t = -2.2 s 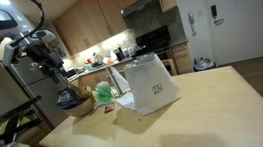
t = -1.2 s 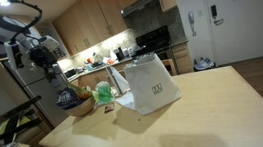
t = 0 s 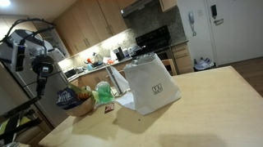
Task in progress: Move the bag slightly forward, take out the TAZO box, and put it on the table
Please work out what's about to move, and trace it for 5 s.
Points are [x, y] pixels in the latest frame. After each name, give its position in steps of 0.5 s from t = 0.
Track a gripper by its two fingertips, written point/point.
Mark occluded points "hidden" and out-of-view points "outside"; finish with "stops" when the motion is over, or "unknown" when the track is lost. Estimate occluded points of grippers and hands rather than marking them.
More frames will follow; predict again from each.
gripper: [45, 78]/[40, 94] [43, 79]/[35, 96] [43, 78]/[35, 95] [60, 81]/[55, 94] [76, 74]/[75, 84] [78, 72]/[77, 82] [84, 66]/[84, 76] [97, 60]/[98, 68] [98, 60]/[99, 67] [105, 45]/[109, 60] [118, 38]/[120, 55]

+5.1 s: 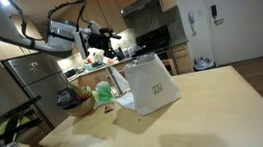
gripper: [121, 39]/[121, 55] [129, 48]/[123, 59] [128, 57]/[119, 66] [130, 62]/[122, 72] [133, 64]/[125, 73] [131, 59]/[123, 69] [128, 61]/[119, 70] [128, 63]/[118, 71] [127, 69]/[116, 75] [128, 74]/[118, 79] [124, 76]/[120, 78]

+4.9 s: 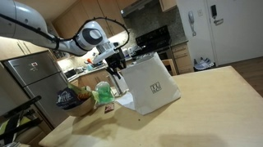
white canvas tote bag: [150, 84] [146, 84] [143, 84] [140, 86] [137, 87] [135, 88] [129, 90] [123, 95] [114, 100] [113, 101] [111, 103]
gripper: [126, 76]/[120, 79] [119, 76]/[119, 76] [117, 76]/[117, 76] [113, 80]/[113, 80] [109, 82]/[109, 83] [108, 83]/[108, 83] [102, 89]/[101, 89] [95, 89]/[94, 89] [85, 93]/[84, 93] [84, 94]/[83, 94] [84, 98]/[84, 98]

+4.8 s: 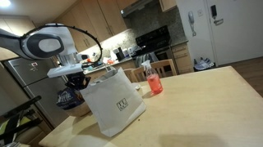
white canvas tote bag: [113, 102] [107, 105] [101, 108] [97, 111] [93, 113] stops
gripper: [84, 95]/[84, 95] [81, 105]/[80, 105] [66, 110]/[65, 110] [61, 109]/[61, 109] [65, 113]/[54, 115] [67, 102]/[45, 106] [64, 80]/[44, 86] [77, 74]/[58, 79] [84, 83]/[67, 86] [84, 84]/[67, 87] [85, 90]/[67, 92]

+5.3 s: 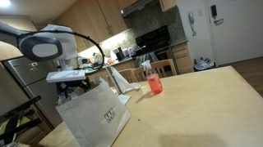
gripper: [86, 95]/[68, 97] [90, 100]/[72, 103] [95, 105]/[78, 108] [97, 107]/[80, 111] [97, 106]/[80, 111] [97, 106]/[80, 110] [96, 109]/[79, 113] [94, 109]/[76, 113] [88, 106]/[69, 112] [84, 106]/[65, 112] [83, 109]/[64, 114]

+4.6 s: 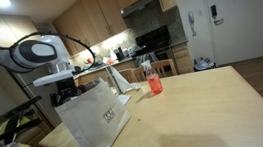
gripper: [83, 107]/[65, 113] [83, 109]/[64, 114] [84, 107]/[65, 113] [88, 99]/[70, 108] [97, 99]/[82, 109] [102, 102]/[88, 112] [103, 104]/[88, 115] [104, 109]/[89, 119] [105, 109]/[90, 119] [98, 106]/[82, 116] [90, 99]/[75, 109]

